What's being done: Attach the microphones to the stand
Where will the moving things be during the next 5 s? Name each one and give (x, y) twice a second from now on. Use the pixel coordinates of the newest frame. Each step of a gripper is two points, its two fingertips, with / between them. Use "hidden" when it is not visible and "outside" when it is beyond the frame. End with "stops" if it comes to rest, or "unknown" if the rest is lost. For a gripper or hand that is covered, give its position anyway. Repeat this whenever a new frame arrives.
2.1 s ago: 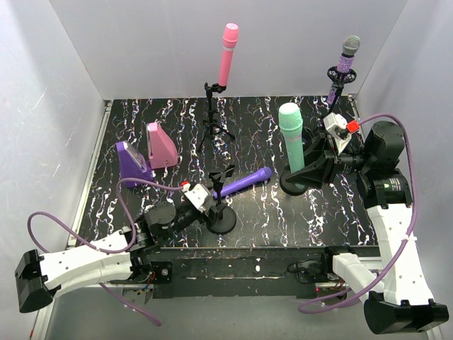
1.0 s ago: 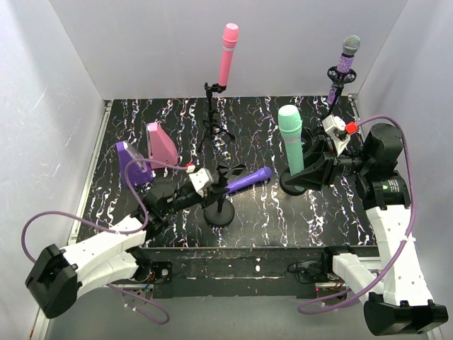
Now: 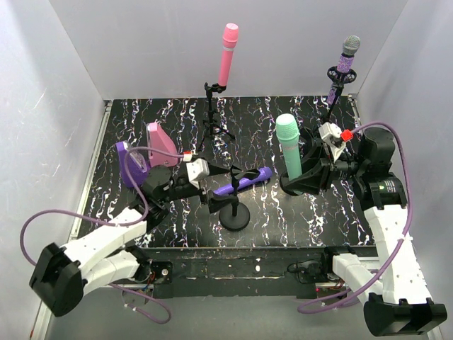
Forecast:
green microphone: (290, 152) (284, 162) (281, 167) (283, 159) (286, 145) (286, 144) (290, 147) (290, 147) (294, 153) (300, 161) (298, 159)
robot's left gripper: (231, 171)/(238, 198) (214, 161)/(227, 186) (225, 156)/(234, 184) (229, 141)/(241, 162) (295, 152)/(306, 181) (293, 143)/(307, 164) (297, 147)/(303, 155) (293, 148)/(300, 158) (295, 155)/(300, 165) (304, 165)/(309, 175) (301, 162)/(306, 172)
robot's right gripper: (284, 184)/(282, 175) (279, 191)/(278, 181) (275, 196)/(274, 187) (277, 193)/(276, 184) (279, 180)/(277, 171) (279, 181)/(277, 172) (279, 182)/(276, 173) (287, 193)/(286, 164) (294, 172)/(299, 143) (291, 153)/(295, 132) (290, 154)/(291, 139)

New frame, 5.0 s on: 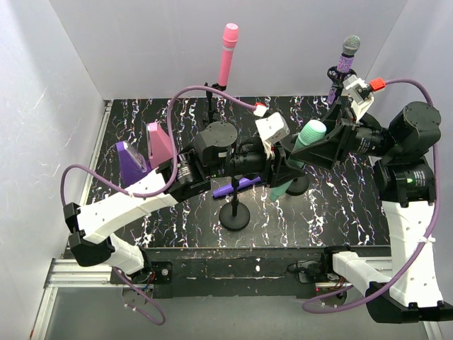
green microphone: (297, 159) (296, 161) (296, 162) (298, 163) (300, 163) (298, 159) (295, 161) (290, 161) (286, 160) (283, 160) (275, 162)
black round-base microphone stand: (236, 200) (236, 200) (236, 200) (236, 200) (236, 200) (236, 200) (236, 200) (236, 200) (236, 200) (237, 201) (243, 210)
robot's left gripper: (301, 162)/(306, 172) (301, 163)/(305, 172) (300, 164)/(305, 173) (302, 164)/(307, 172) (288, 157)/(304, 180) (229, 152)/(246, 186) (222, 147)/(231, 177) (239, 158)/(239, 189) (238, 160)/(241, 187) (240, 169)/(241, 175) (247, 178)/(250, 185)
robot's right gripper: (290, 154)/(290, 139) (290, 160)/(289, 143) (288, 159)/(287, 145) (288, 158)/(287, 146) (290, 160)/(288, 147) (288, 154)/(287, 142) (284, 156)/(285, 145) (281, 158)/(281, 147) (275, 155)/(275, 144) (273, 155)/(274, 144) (265, 152)/(267, 142)

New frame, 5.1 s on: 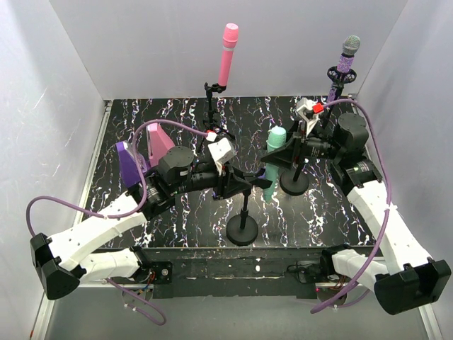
green microphone: (273, 162) (270, 165) (268, 168) (268, 170) (271, 173) (274, 175) (274, 175) (274, 175) (274, 175) (272, 174) (256, 163)
black round-base microphone stand: (245, 212) (247, 211) (249, 211) (251, 213) (252, 215) (254, 215) (254, 215) (254, 215) (254, 215) (253, 215) (238, 207)
robot's left gripper: (247, 177)/(251, 184) (246, 176)/(252, 182) (248, 174)/(255, 179) (240, 172)/(261, 186) (223, 178)/(239, 199) (242, 199)/(253, 225) (250, 197)/(260, 215) (251, 202)/(259, 217) (255, 205)/(261, 215) (258, 208)/(259, 210) (244, 203)/(246, 205)
robot's right gripper: (261, 157)/(263, 147) (259, 158)/(261, 150) (256, 161)/(259, 152) (257, 167)/(259, 157) (262, 177)/(264, 159) (270, 183)/(269, 162) (270, 184)/(269, 164) (270, 184)/(269, 163) (270, 184)/(269, 164) (270, 184)/(269, 164) (271, 188)/(270, 166)

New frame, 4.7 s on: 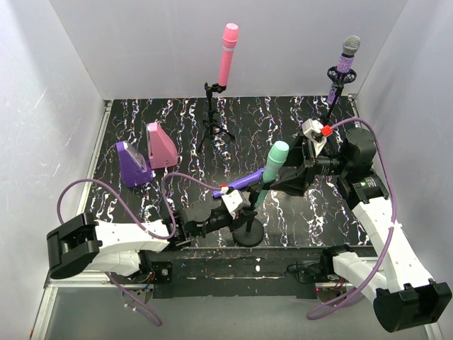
green microphone: (270, 174) (244, 155) (212, 112) (192, 81) (185, 69) (183, 69) (180, 72) (176, 73) stops
black round-base microphone stand: (251, 215) (227, 200) (205, 161) (192, 129) (186, 115) (185, 114) (187, 116) stops
robot's left gripper: (255, 208)/(257, 211) (232, 193)/(233, 195) (207, 150)/(209, 152) (193, 124)/(195, 125) (188, 109)/(190, 110) (184, 106)/(186, 106) (185, 110)/(188, 111) (180, 103)/(191, 107) (172, 106)/(195, 115) (180, 148)/(198, 156) (184, 169)/(200, 174)
robot's right gripper: (270, 185)/(269, 164) (273, 191)/(271, 167) (275, 207)/(272, 181) (277, 219)/(273, 193) (277, 221)/(273, 194) (277, 221)/(273, 194) (277, 221)/(273, 194) (278, 220)/(274, 193) (278, 222)/(274, 195) (290, 201)/(292, 171) (309, 167)/(329, 157)

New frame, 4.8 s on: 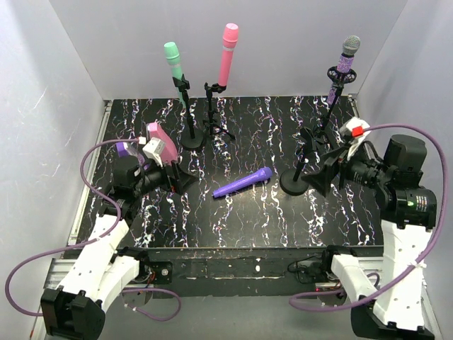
purple microphone: (243, 182) (243, 182) (243, 182) (244, 182) (244, 185) (221, 156) (211, 162) (208, 168) (207, 171) (207, 169) (214, 163)
black round-base microphone stand: (298, 166) (298, 166) (298, 166) (298, 166) (298, 166) (298, 166) (298, 166) (298, 166) (298, 166) (297, 166) (290, 172)
robot's left gripper: (180, 170)/(198, 177) (218, 172)/(236, 178) (237, 180)/(252, 193) (241, 177)/(254, 189) (249, 177)/(254, 182) (226, 139)/(233, 143) (217, 155)/(223, 159) (212, 155)/(218, 160) (211, 157)/(217, 162) (211, 156)/(217, 161) (218, 151)/(223, 157)
robot's right gripper: (301, 175)/(318, 157) (317, 165)/(334, 161) (313, 172)/(328, 165) (312, 173)/(326, 165) (311, 174)/(325, 166) (321, 164)/(339, 150) (319, 156)/(334, 142) (308, 152)/(323, 138) (303, 155)/(315, 143) (303, 150)/(312, 140) (298, 157)/(302, 149)

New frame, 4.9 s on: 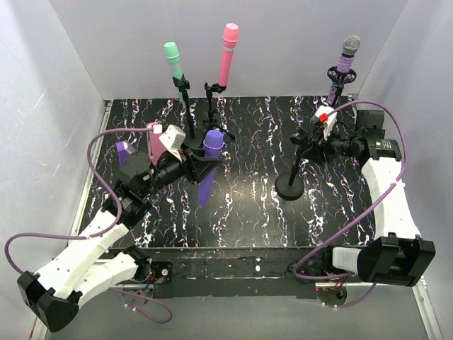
purple microphone: (210, 166) (240, 148) (255, 143) (257, 145) (254, 148) (248, 150) (232, 162) (223, 173) (216, 176) stops
black round-base microphone stand: (293, 170) (271, 184) (265, 190) (265, 193) (266, 192) (268, 188) (268, 187) (268, 187) (264, 186) (264, 191) (260, 193)
robot's left gripper: (214, 153)/(220, 159) (246, 138)/(251, 144) (260, 133)/(264, 140) (265, 137)/(268, 145) (267, 141)/(270, 150) (256, 139)/(260, 149) (239, 153)/(243, 163) (230, 164)/(233, 174) (223, 166)/(227, 176) stops
robot's right gripper: (300, 154)/(305, 147) (277, 173)/(279, 163) (270, 180)/(271, 166) (273, 186)/(275, 169) (273, 180)/(273, 180) (277, 184)/(279, 169) (286, 180)/(286, 159) (283, 170)/(281, 150) (279, 164)/(278, 159) (277, 173)/(277, 173) (274, 182)/(278, 167)

